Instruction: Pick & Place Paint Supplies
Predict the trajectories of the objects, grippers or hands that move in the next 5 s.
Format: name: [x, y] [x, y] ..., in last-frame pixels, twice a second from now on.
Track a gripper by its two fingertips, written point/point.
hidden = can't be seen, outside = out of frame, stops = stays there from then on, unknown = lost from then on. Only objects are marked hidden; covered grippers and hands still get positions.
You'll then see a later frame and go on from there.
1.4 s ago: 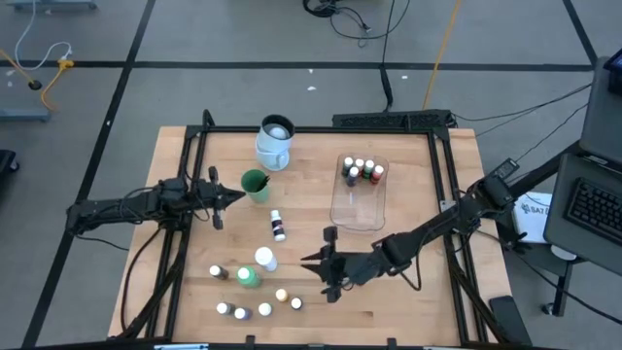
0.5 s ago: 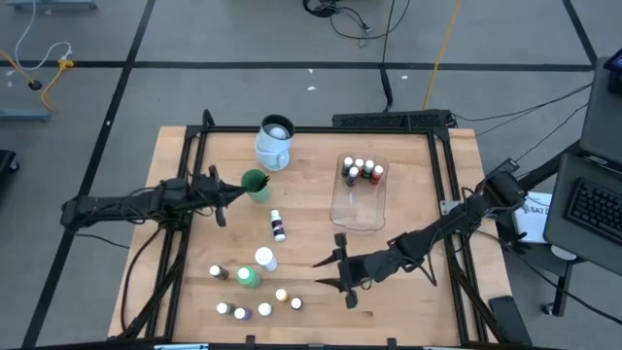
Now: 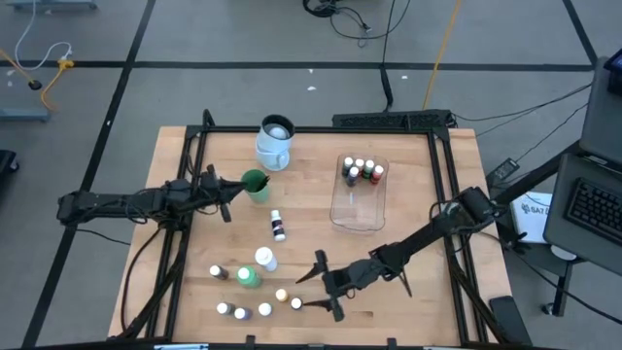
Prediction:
dark paint bottle with white cap: [296, 304] [296, 304] [296, 304] [302, 298] [327, 264] [352, 230] [368, 206] [370, 195] [371, 184] stops
robot's right gripper: [301, 303]/[296, 283] [298, 310]/[292, 290] [299, 311]/[293, 292] [295, 313]/[289, 294] [293, 306]/[290, 299] [325, 279]/[323, 270] [372, 193]/[375, 186] [372, 182]/[375, 176] [368, 180]/[371, 175] [364, 182]/[370, 173] [356, 185]/[362, 171]

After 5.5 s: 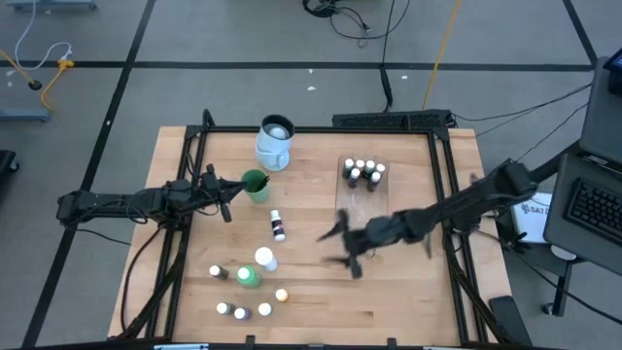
yellow paint bottle with white cap: [282, 296] [282, 296] [282, 296] [282, 296] [282, 296] [287, 293] [328, 242] [346, 212] [357, 189] [361, 183] [364, 181]
robot's right gripper: [321, 255]/[318, 236] [286, 294]/[280, 274] [281, 302]/[274, 282] [280, 305]/[273, 286] [278, 305]/[273, 291] [279, 303]/[275, 294] [315, 250]/[314, 239] [353, 183]/[357, 176] [352, 183]/[355, 176] [352, 180]/[357, 170] [346, 176]/[352, 165]

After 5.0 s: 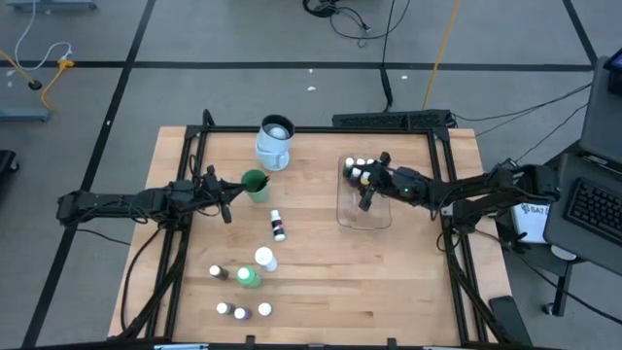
robot's left gripper: [247, 186]/[248, 187] [247, 187]/[248, 188] [249, 191]/[249, 192] [242, 196]/[242, 197] [274, 213]/[273, 215] [270, 285]/[270, 287] [272, 306]/[271, 310] [270, 304]/[265, 326] [271, 303]/[265, 326] [269, 297]/[263, 320] [268, 301]/[264, 317]
robot's right gripper: [346, 176]/[352, 165] [338, 212]/[338, 204] [378, 201]/[378, 201] [383, 206]/[383, 205] [382, 210]/[382, 210] [383, 210]/[383, 209] [381, 211]/[381, 211] stops

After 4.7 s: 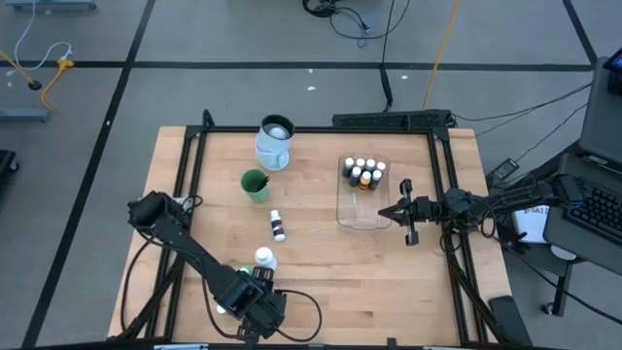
gray paint bottle with white cap: hidden hidden hidden hidden hidden [349, 197] hidden hidden hidden hidden [343, 180]
robot's left gripper: [269, 298]/[263, 320] [268, 301]/[264, 317] [266, 303]/[263, 315] [265, 311]/[263, 319] [309, 265]/[308, 273] [344, 188]/[346, 195] [347, 179]/[350, 185] [341, 177]/[343, 183] [342, 176]/[345, 183] [342, 171]/[349, 186] [300, 173]/[306, 188]
robot's right gripper: [379, 214]/[379, 213] [379, 214]/[379, 213] [379, 214]/[379, 213] [379, 214]/[379, 213] [380, 213]/[380, 213] [385, 225]/[385, 224] stops

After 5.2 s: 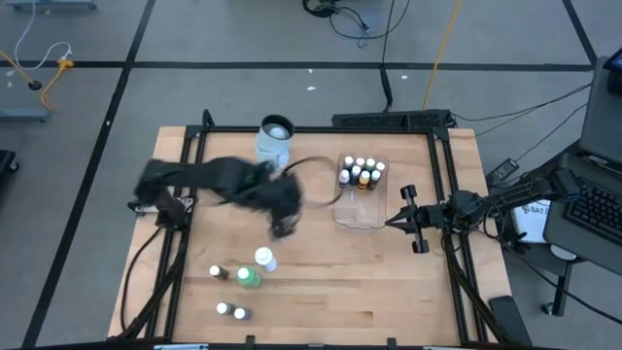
robot's left gripper: [286, 198]/[288, 207] [240, 279]/[241, 281] [236, 303]/[237, 313] [242, 302]/[243, 326] [242, 299]/[243, 322] [242, 305]/[243, 324] [239, 311]/[242, 328] [247, 307]/[250, 324] [245, 308]/[247, 324] [247, 313]/[247, 322] [252, 322]/[251, 332]

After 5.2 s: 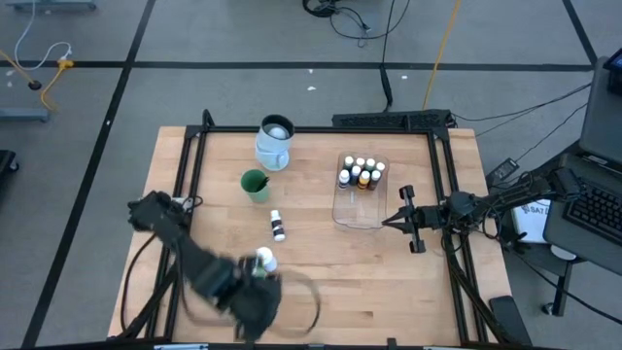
robot's left gripper: [266, 295]/[265, 305] [336, 193]/[338, 201] [350, 183]/[353, 190] [348, 182]/[352, 188] [347, 177]/[354, 189] [301, 176]/[307, 187] [239, 259]/[239, 259] [214, 248]/[215, 249] [215, 258]/[218, 274] [214, 265]/[217, 284] [212, 264]/[214, 279]

